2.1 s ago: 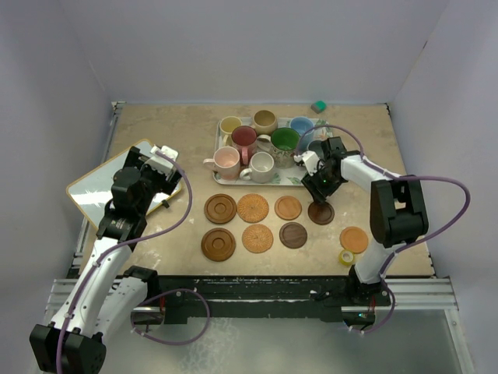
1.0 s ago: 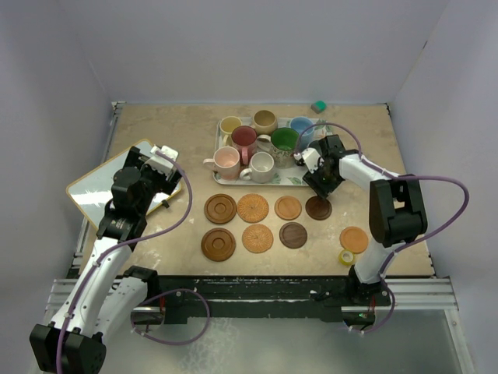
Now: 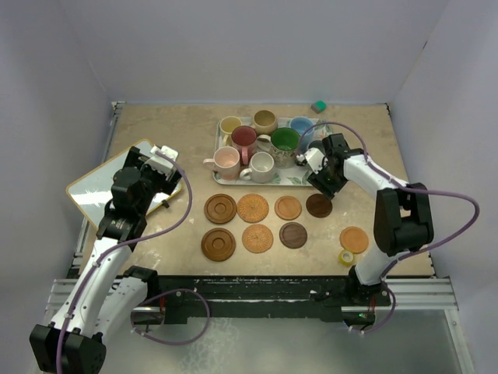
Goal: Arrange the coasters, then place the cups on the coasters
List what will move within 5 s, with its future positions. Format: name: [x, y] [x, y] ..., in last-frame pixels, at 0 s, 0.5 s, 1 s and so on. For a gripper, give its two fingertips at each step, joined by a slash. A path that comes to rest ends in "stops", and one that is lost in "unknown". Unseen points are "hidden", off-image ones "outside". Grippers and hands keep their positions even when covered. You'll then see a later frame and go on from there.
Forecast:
orange wooden coaster: [354, 239] [354, 239] [354, 239] [353, 239] [343, 237] [332, 235] [328, 236] stops
robot's left gripper: [142, 154]/[171, 168] [142, 154]/[171, 168] [142, 154]/[171, 168] [142, 154]/[171, 168] [142, 154]/[171, 168] [142, 154]/[171, 168] [142, 154]/[171, 168] [142, 154]/[172, 168] [143, 154]/[172, 168] [149, 149]/[177, 166] [166, 136]/[190, 154]
robot's right gripper: [327, 197]/[337, 186] [349, 217]/[360, 204] [350, 234]/[360, 219] [345, 234]/[354, 219] [332, 235]/[339, 220] [319, 234]/[325, 219] [316, 232]/[322, 218] [315, 230]/[321, 215] [314, 219]/[322, 202] [318, 204]/[334, 186] [323, 181]/[348, 166]

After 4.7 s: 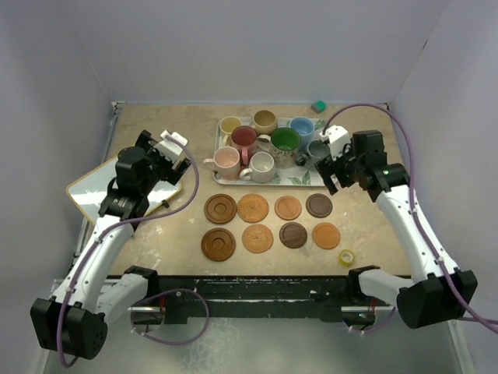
yellow mug: [230, 130] [230, 130] [230, 130] [230, 130] [230, 130] [230, 130] [230, 130] [230, 129] [224, 128] [214, 127] [204, 126]
robot's left gripper: [154, 142]/[180, 160] [176, 131]/[199, 149] [197, 121]/[218, 131] [214, 119]/[229, 125] [222, 127]/[230, 129] [224, 124]/[229, 126] [225, 125]/[227, 125] [225, 124]/[227, 125] [223, 116]/[224, 116] [216, 103]/[218, 104] [198, 108]/[200, 109]
robot's right gripper: [325, 182]/[346, 166] [322, 186]/[346, 170] [322, 189]/[346, 173] stops

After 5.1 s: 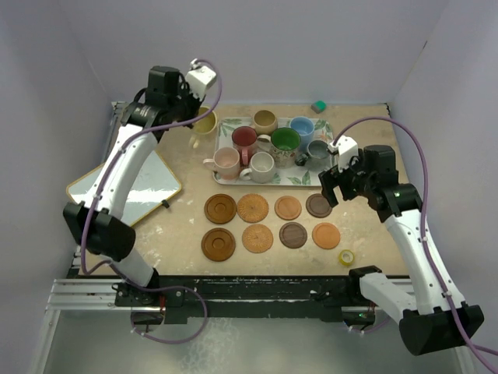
yellow mug: [203, 125] [199, 173] [202, 184] [207, 189] [211, 195] [214, 199] [216, 201] stops
robot's left gripper: [197, 112]/[198, 113] [194, 158]/[196, 159] [198, 172]/[199, 173] [205, 173]/[206, 175] [210, 179]/[211, 180] [215, 184]/[216, 186] [216, 187]/[217, 188] [217, 188]/[218, 189] [217, 189]/[218, 190] [218, 188]/[219, 190] [217, 172]/[222, 181]

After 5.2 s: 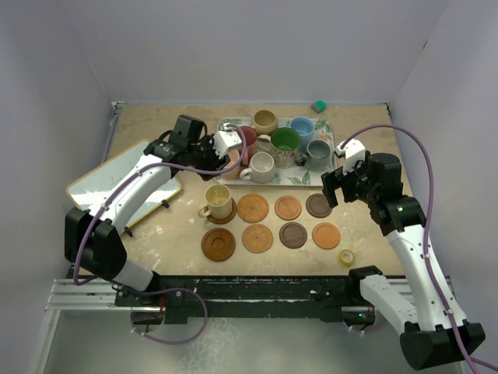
pale pink mug: [226, 162] [226, 162] [226, 162] [226, 162] [226, 162] [226, 162] [224, 160] [222, 157] [216, 157] [210, 163] [213, 195]
robot's left gripper: [216, 163]/[221, 173] [210, 144]/[222, 162] [209, 133]/[221, 150] [219, 144]/[227, 158] [223, 155]/[226, 163] [226, 154]/[228, 158] [227, 156]/[227, 157] [224, 153]/[225, 154] [213, 139]/[214, 141] [204, 150]/[206, 151] [208, 183]/[209, 185]

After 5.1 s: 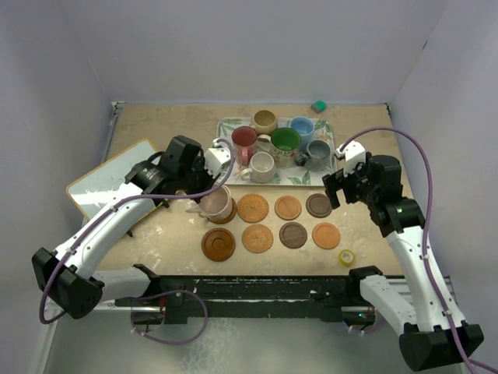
pale pink mug: [214, 202] [216, 230] [216, 234] [216, 236] [216, 238] stops
robot's left gripper: [209, 190]/[211, 192] [213, 217]/[214, 219] [217, 218]/[218, 219] [217, 219]/[218, 221] [217, 225]/[217, 227] [217, 226]/[218, 228] [215, 226]/[216, 230] [216, 216]/[217, 230] [226, 214]/[218, 229] [233, 223]/[225, 234] [231, 231]/[229, 234]

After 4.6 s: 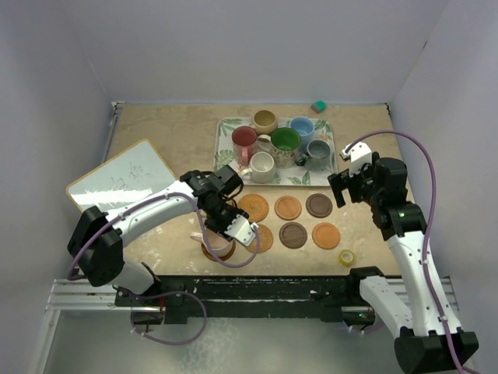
robot's left gripper: [233, 225]/[226, 234] [231, 232]/[229, 234] [228, 230]/[228, 232] [224, 228]/[224, 229] [223, 226]/[223, 228] [222, 224]/[222, 226] [221, 222]/[221, 224] [221, 221]/[220, 226] [226, 205]/[224, 218] [203, 188]/[207, 205] [198, 192]/[204, 210]
robot's right gripper: [333, 188]/[360, 173] [332, 188]/[360, 173] [332, 188]/[359, 173] [332, 188]/[359, 173] [332, 188]/[359, 173] [332, 188]/[359, 173] [332, 188]/[358, 173] [331, 189]/[358, 173] [329, 189]/[355, 173] [328, 180]/[354, 164] [326, 180]/[352, 164]

